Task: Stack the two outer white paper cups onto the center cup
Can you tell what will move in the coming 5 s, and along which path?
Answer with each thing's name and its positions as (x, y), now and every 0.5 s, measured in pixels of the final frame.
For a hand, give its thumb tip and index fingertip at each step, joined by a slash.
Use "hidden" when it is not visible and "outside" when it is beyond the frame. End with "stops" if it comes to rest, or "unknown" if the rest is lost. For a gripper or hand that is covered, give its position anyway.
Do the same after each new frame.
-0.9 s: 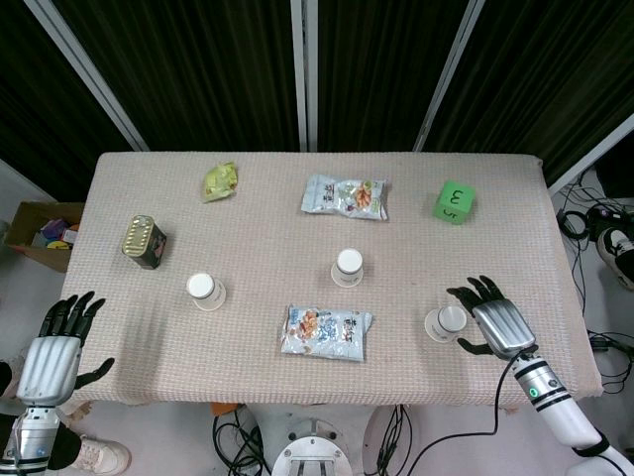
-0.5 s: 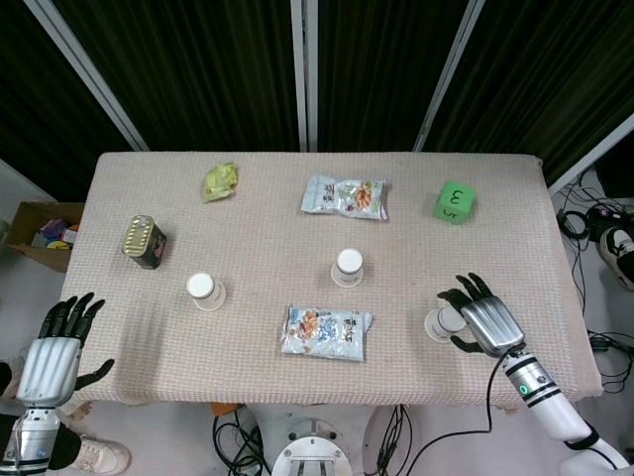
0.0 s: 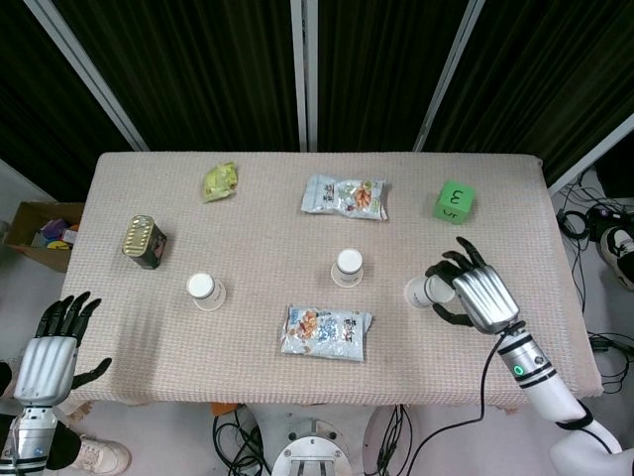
white paper cup: (428, 291) (377, 270) (347, 261) stops
white paper cup: (206, 292) (206, 292) (206, 292) (206, 292) (206, 292) (206, 292) (206, 292) (225, 276) (297, 256) (346, 252) (349, 260)
left robot hand: (110, 359)/(100, 299) (107, 358)/(97, 299) (108, 357)/(97, 298) (118, 351)/(112, 293) (164, 330)/(176, 276) (203, 308)/(218, 267) (205, 303)/(219, 271) (222, 287)/(232, 259) (291, 267)/(306, 239) (345, 265)/(363, 238) (351, 264)/(369, 237)
right robot hand: (434, 305)/(427, 273) (383, 283)/(372, 250) (351, 269)/(339, 237) (360, 281)/(333, 238) (400, 274)/(383, 218) (460, 281)/(456, 220) (475, 289)/(475, 228) (495, 301)/(501, 240) (509, 309)/(519, 248) (515, 308)/(527, 247) (517, 308)/(529, 247)

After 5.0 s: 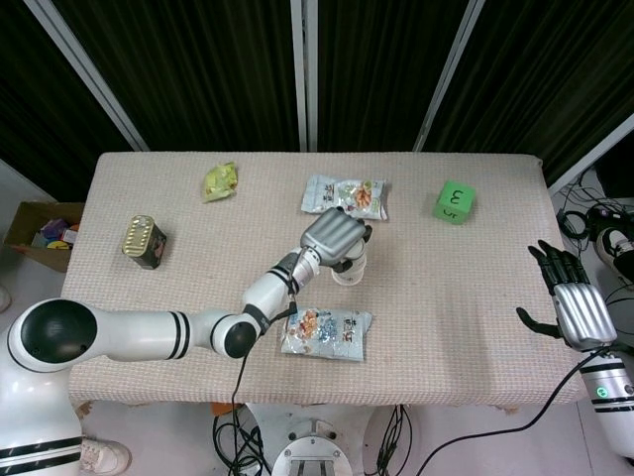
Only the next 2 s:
left robot hand: (351, 264)/(369, 237) (341, 277)/(366, 241) (332, 284)/(361, 240) (227, 257)/(237, 204) (123, 307)/(118, 253)

